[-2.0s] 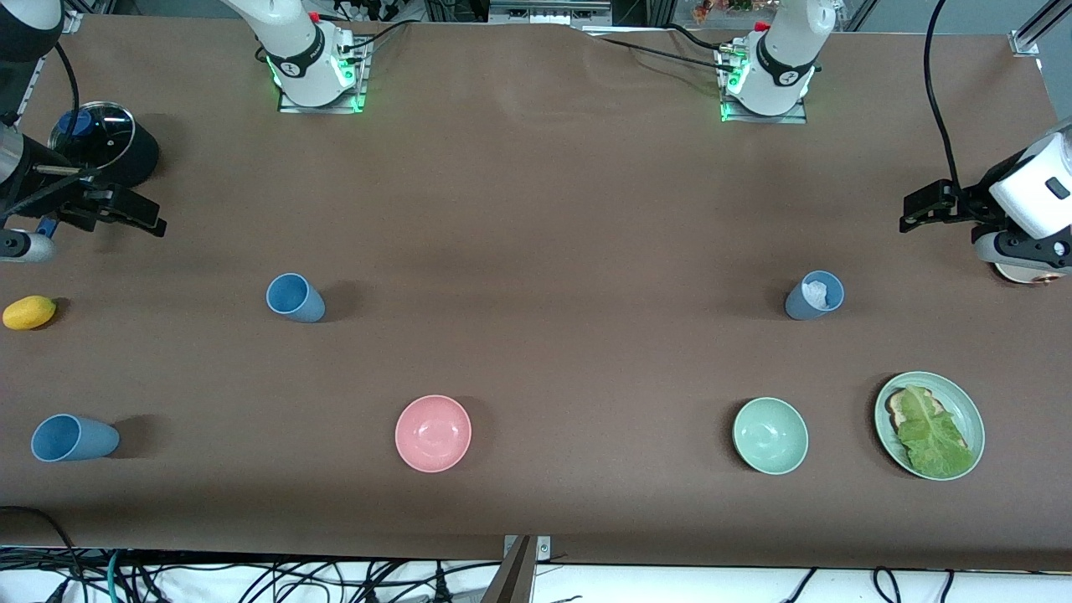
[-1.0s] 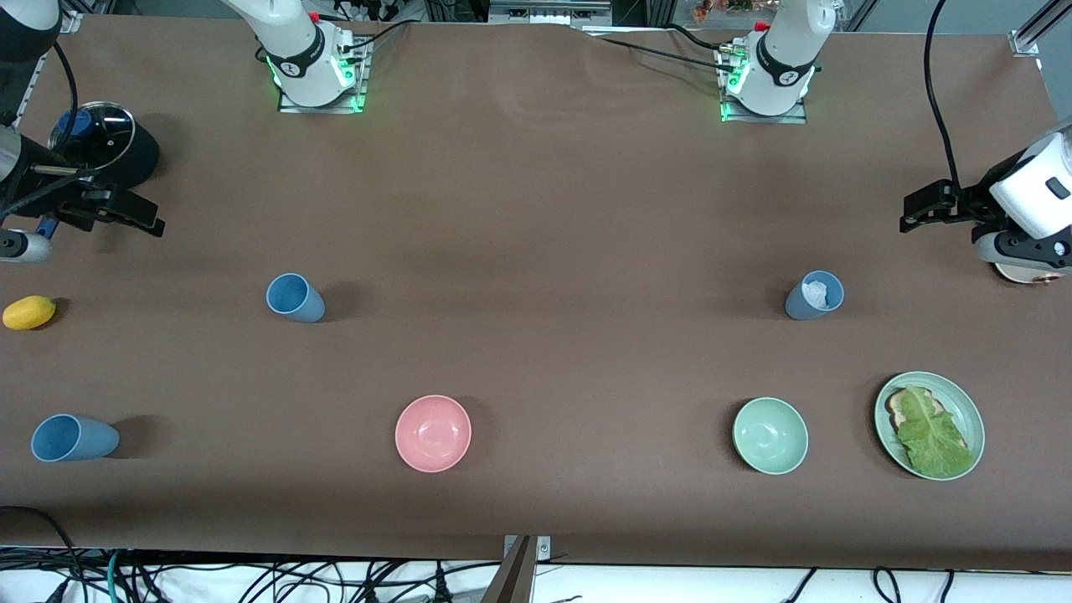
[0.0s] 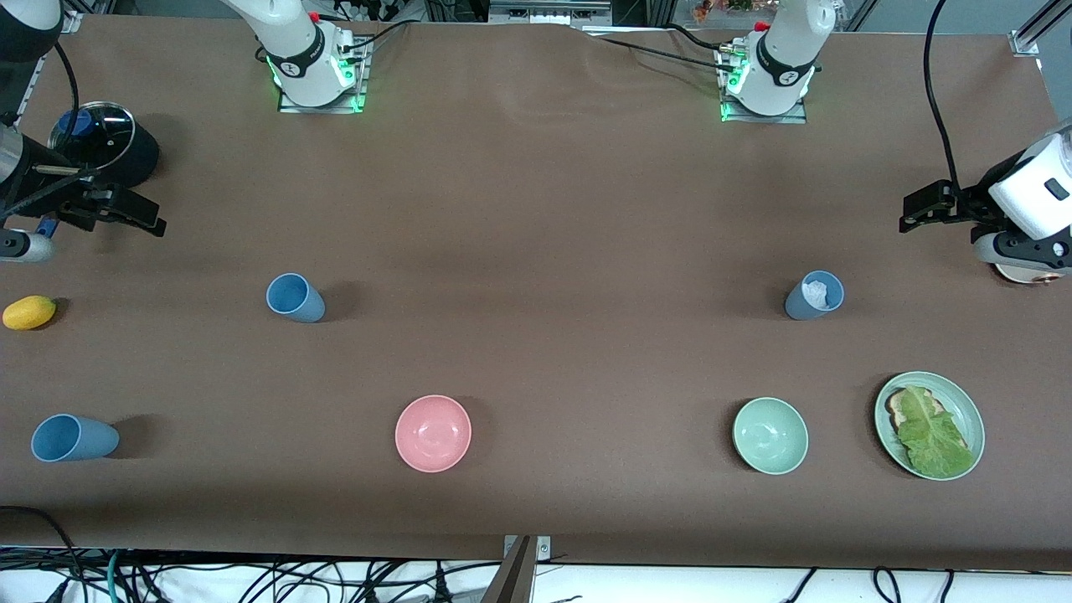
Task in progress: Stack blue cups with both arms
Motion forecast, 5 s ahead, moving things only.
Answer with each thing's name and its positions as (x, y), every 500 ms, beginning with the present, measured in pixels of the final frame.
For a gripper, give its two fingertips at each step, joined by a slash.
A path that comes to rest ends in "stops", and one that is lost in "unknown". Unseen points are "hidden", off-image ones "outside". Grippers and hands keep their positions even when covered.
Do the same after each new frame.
blue cup with white contents: (814, 295) (814, 295) (814, 295) (814, 295) (814, 295) (814, 295) (814, 295) (814, 295) (814, 295) (813, 292) (770, 290)
robot's left gripper: (904, 225)/(971, 235) (904, 225)/(971, 235) (905, 229)/(970, 239) (902, 238)/(966, 248) (904, 248)/(968, 257) (899, 274)/(960, 281) (871, 298)/(925, 305) (850, 283)/(898, 289) (833, 277)/(879, 284) (822, 278)/(860, 284) (820, 289)/(823, 289)
robot's right gripper: (96, 225)/(160, 230) (98, 225)/(162, 230) (105, 223)/(169, 227) (105, 223)/(169, 227) (102, 224)/(166, 229) (99, 226)/(163, 231) (111, 231)/(174, 236) (133, 244)/(194, 248) (140, 256)/(199, 256) (159, 268)/(214, 268) (209, 301)/(259, 299)

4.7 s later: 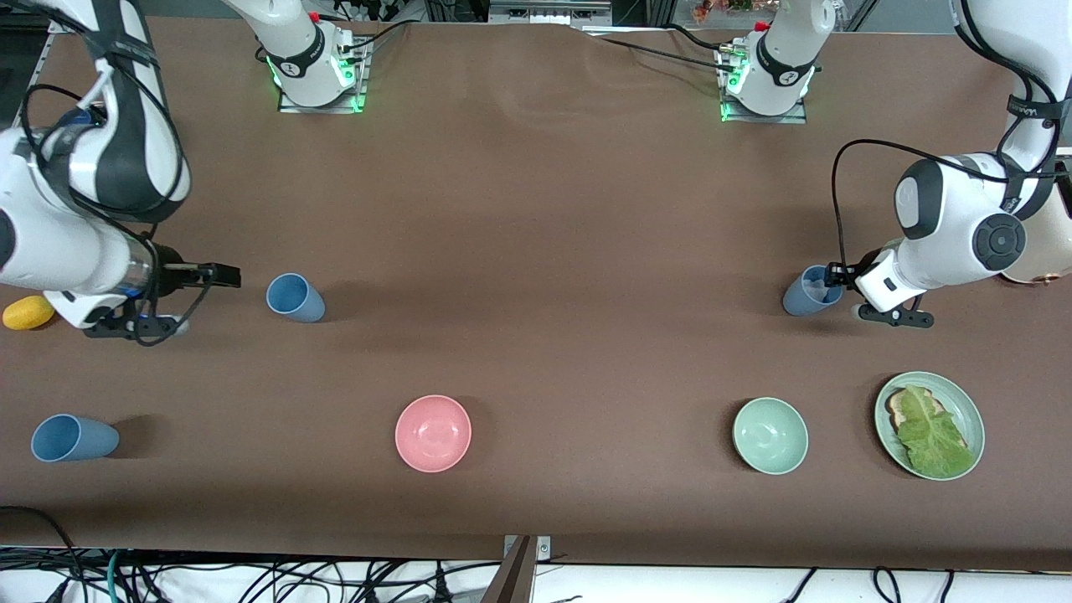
blue cup with white contents: (812, 290) (730, 290) (649, 290) (593, 292) (571, 292) stops
empty blue cup: (295, 298) (295, 298) (295, 298) (295, 297) (295, 296) (295, 296) (295, 296) (296, 299) (313, 301) (396, 292) (511, 277)
robot's left gripper: (827, 282)/(848, 285) (782, 293)/(783, 293) (664, 282)/(665, 282) (590, 280)/(591, 280) (600, 298)/(622, 290) (706, 308)/(756, 298) (838, 299)/(889, 297) (936, 261)/(994, 264) (949, 223)/(1021, 231) (941, 219)/(1013, 228) (922, 217)/(990, 228)
robot's right gripper: (184, 283)/(236, 282) (227, 313)/(275, 310) (241, 315)/(286, 312) (245, 310)/(289, 308) (240, 307)/(285, 305) (233, 293)/(279, 291) (245, 291)/(282, 290) (267, 291)/(277, 291) (268, 302)/(270, 302) (375, 286)/(377, 286) (499, 258)/(501, 259)

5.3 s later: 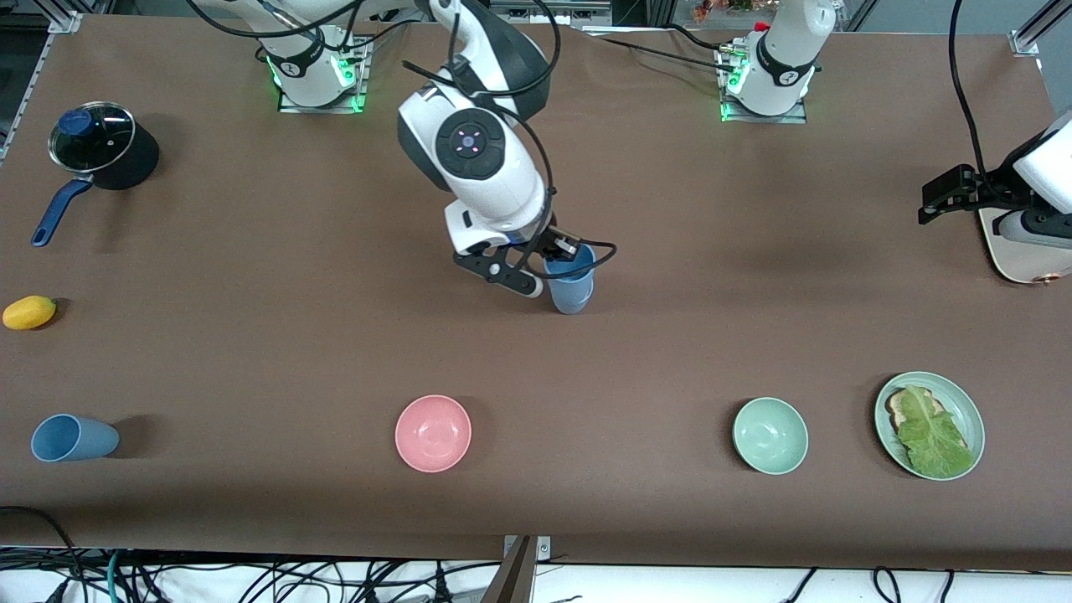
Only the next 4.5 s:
robot's right gripper: (547, 255)/(549, 256) (558, 253)/(560, 254) (553, 250)/(556, 250) (552, 249)/(554, 250) (538, 249)/(559, 260) (394, 292)/(446, 307) (236, 274)/(295, 285) (134, 212)/(193, 220) (119, 197)/(182, 205) (105, 202)/(171, 205)

